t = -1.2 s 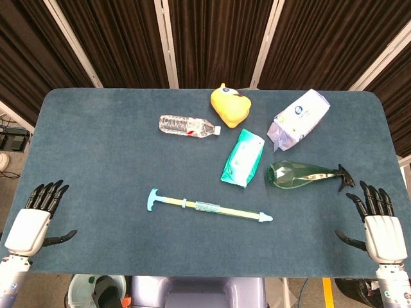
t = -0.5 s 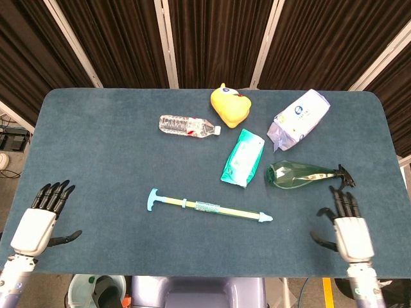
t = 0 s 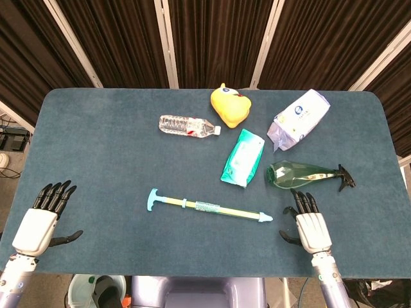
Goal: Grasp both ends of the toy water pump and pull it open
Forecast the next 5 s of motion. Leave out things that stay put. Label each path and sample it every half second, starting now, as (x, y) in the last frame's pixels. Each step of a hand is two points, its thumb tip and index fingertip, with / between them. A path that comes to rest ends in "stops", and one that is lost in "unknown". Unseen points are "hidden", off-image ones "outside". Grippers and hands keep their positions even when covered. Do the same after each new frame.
blue and yellow toy water pump: (207, 207) (207, 207) (207, 207) (207, 207) (207, 208) (210, 199) (210, 201) (211, 199) (213, 196) (216, 193) (221, 192)
left robot hand: (83, 231)/(76, 186) (82, 230)/(76, 185) (80, 228)/(71, 184) (78, 227)/(69, 182) (77, 227)/(67, 182) (78, 227)/(69, 182) (111, 211)/(111, 184) (147, 202)/(148, 176) (164, 197)/(166, 171) (175, 193)/(177, 169) (181, 188)/(182, 172)
right robot hand: (279, 231)/(284, 213) (268, 229)/(272, 211) (258, 227)/(261, 210) (252, 224)/(254, 210) (249, 223)/(252, 212) (249, 221)/(254, 210) (249, 223)/(253, 212) (251, 221)/(255, 209) (253, 217)/(258, 206) (256, 215)/(261, 204) (261, 212)/(266, 201)

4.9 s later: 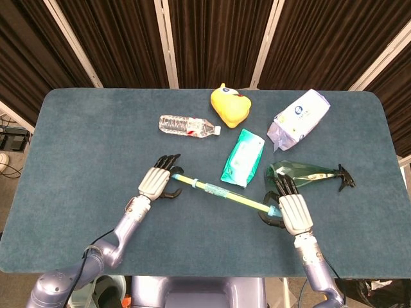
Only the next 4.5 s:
blue and yellow toy water pump: (220, 192) (225, 191) (224, 190) (224, 188) (225, 189) (226, 189) (228, 189) (230, 187) (230, 185) (228, 189)
left robot hand: (181, 189)/(183, 171) (179, 184)/(179, 173) (173, 180)/(172, 170) (162, 180)/(160, 169) (151, 181)/(149, 171) (139, 181)/(137, 171) (133, 183)/(131, 173) (133, 184)/(131, 170) (138, 187)/(135, 160) (140, 191)/(134, 151)
right robot hand: (259, 213)/(265, 202) (266, 209)/(272, 198) (269, 209)/(274, 197) (277, 205)/(285, 194) (291, 204)/(298, 192) (304, 203)/(312, 191) (315, 203)/(323, 191) (317, 203)/(325, 192) (315, 208)/(322, 191) (311, 214)/(319, 187)

